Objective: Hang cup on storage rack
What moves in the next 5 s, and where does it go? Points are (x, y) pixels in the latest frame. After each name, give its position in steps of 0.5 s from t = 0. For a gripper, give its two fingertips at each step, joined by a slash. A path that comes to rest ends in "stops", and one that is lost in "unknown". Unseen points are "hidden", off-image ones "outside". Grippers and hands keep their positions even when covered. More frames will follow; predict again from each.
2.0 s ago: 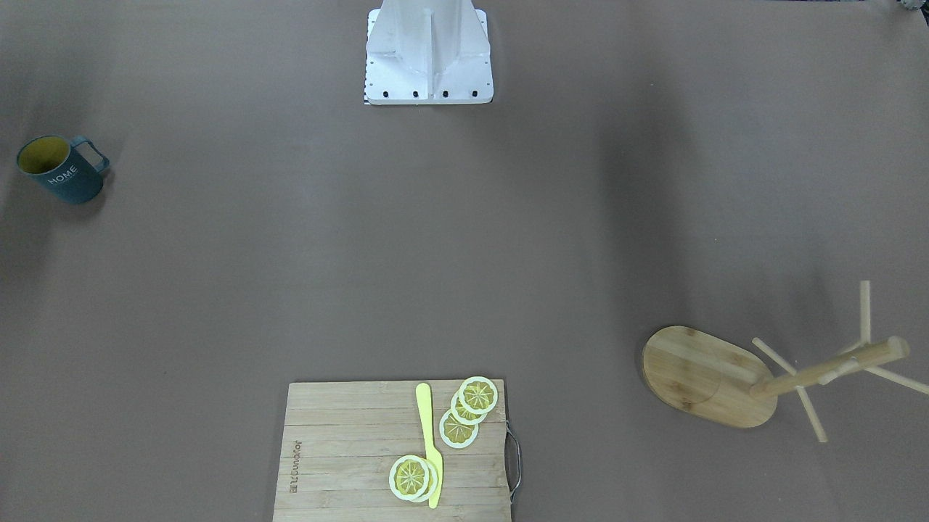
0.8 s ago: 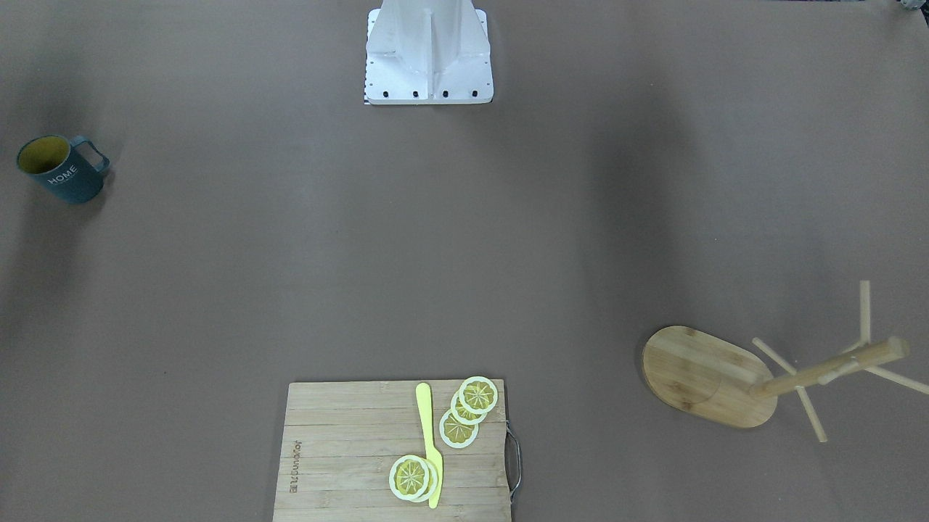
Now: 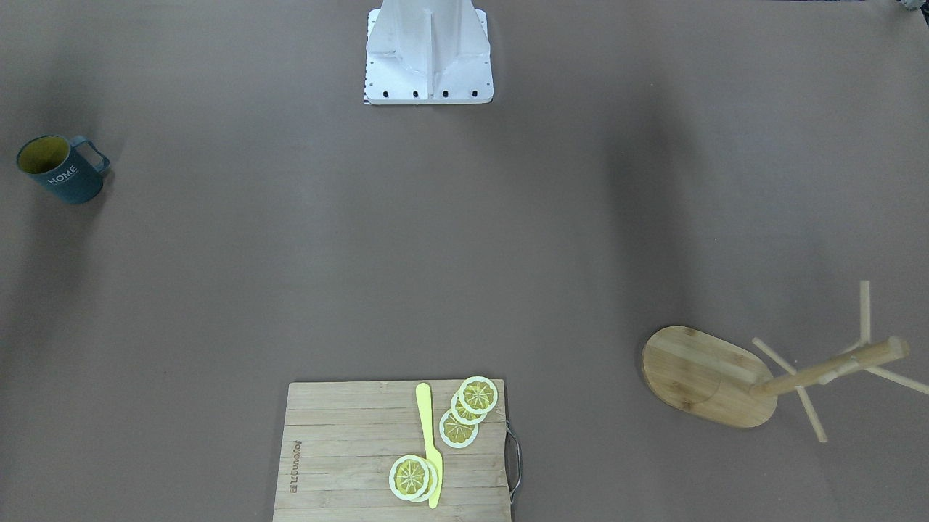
blue mug: (64, 170) (64, 170) (64, 170) (64, 170) (64, 171) (63, 174) (77, 206) (125, 247) (257, 242) (379, 224) (405, 227)
robot's right gripper: outside outside (12, 153)/outside (43, 160)/outside (41, 170)/(10, 177) (34, 178)/(31, 179) (36, 196)/(33, 197) (86, 248)/(84, 248) (234, 226)/(231, 224) (360, 207)/(359, 206) (407, 214)/(406, 212)

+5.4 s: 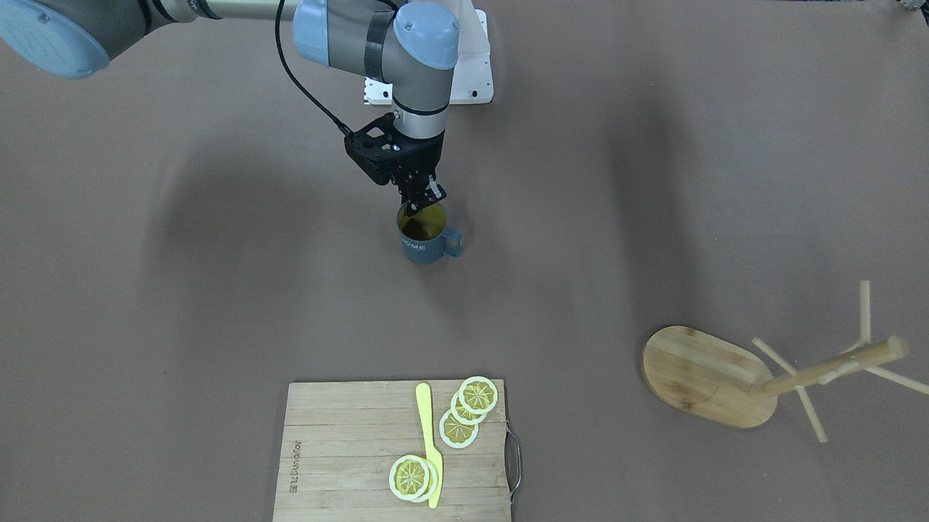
robot's left gripper: outside outside outside (884, 203)/(828, 173) (715, 242)/(665, 213) (571, 255)/(528, 229) (505, 237)/(467, 211) (478, 241)/(450, 222) (476, 249)/(463, 240) stops
robot's right gripper: (411, 213)/(408, 210) (393, 232)/(364, 214) (268, 257)/(209, 240) (64, 263)/outside outside outside outside stops

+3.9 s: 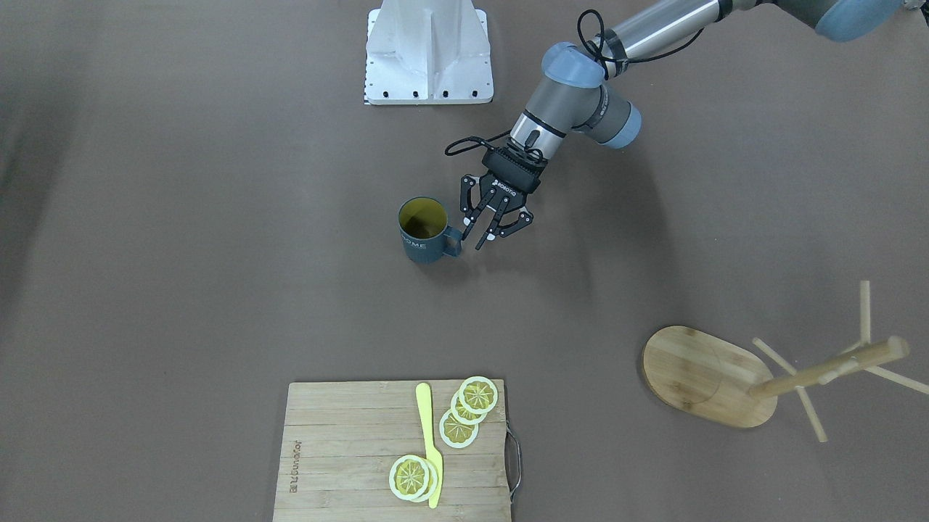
blue mug: (427, 231) (425, 231) (424, 231) (422, 231) (419, 231) (417, 231) (417, 231) (424, 237) (463, 266) (540, 293) (618, 320)
robot's left gripper: (475, 247)/(462, 239) (475, 251)/(461, 241) (478, 254)/(462, 243) (471, 253)/(455, 242) (465, 253)/(448, 242) (457, 256)/(441, 246) (451, 257)/(440, 249) (449, 258)/(447, 257) (494, 290)/(492, 288) (569, 308)/(568, 307) (604, 313)/(603, 314)

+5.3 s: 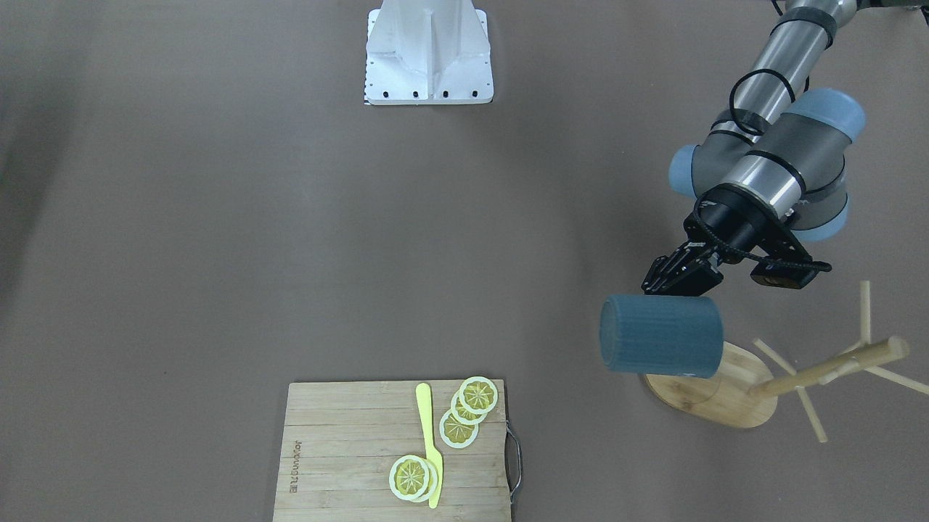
blue mug: (662, 335) (715, 358) (769, 380) (795, 395) (795, 390) (788, 377) (781, 365) (782, 360) (783, 356) stops
robot's left gripper: (631, 325)/(632, 325) (672, 340)/(675, 341) (710, 361)/(713, 362) (732, 376)/(736, 377) (751, 368)/(754, 369) (750, 358)/(753, 359) (723, 349)/(727, 350) (721, 339)/(724, 340) (725, 336)/(728, 337) (727, 335)/(730, 336) (732, 334)/(735, 335)

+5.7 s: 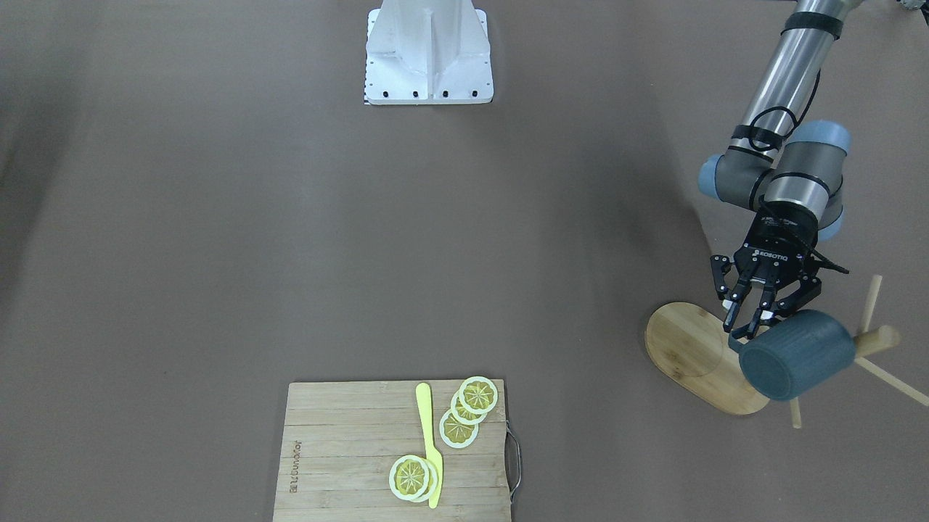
robot's left gripper: (733, 332)/(741, 335) (709, 314)/(776, 333) (707, 298)/(778, 316) (703, 262)/(778, 272) (638, 211)/(684, 195) (638, 203)/(644, 164) (672, 207)/(639, 171) (717, 221)/(666, 195) (821, 240)/(757, 228) outside/(868, 231) outside

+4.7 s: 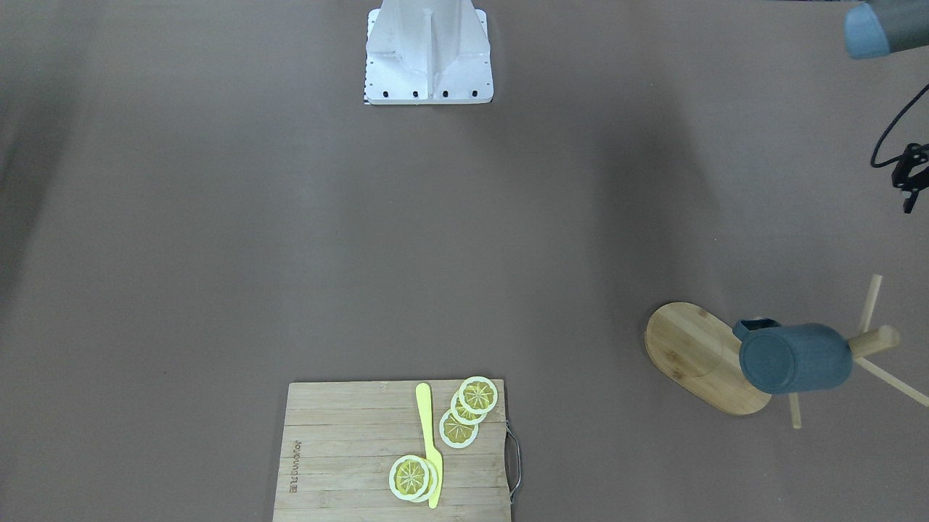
robot's left gripper: outside/(910, 212) outside outside outside stops

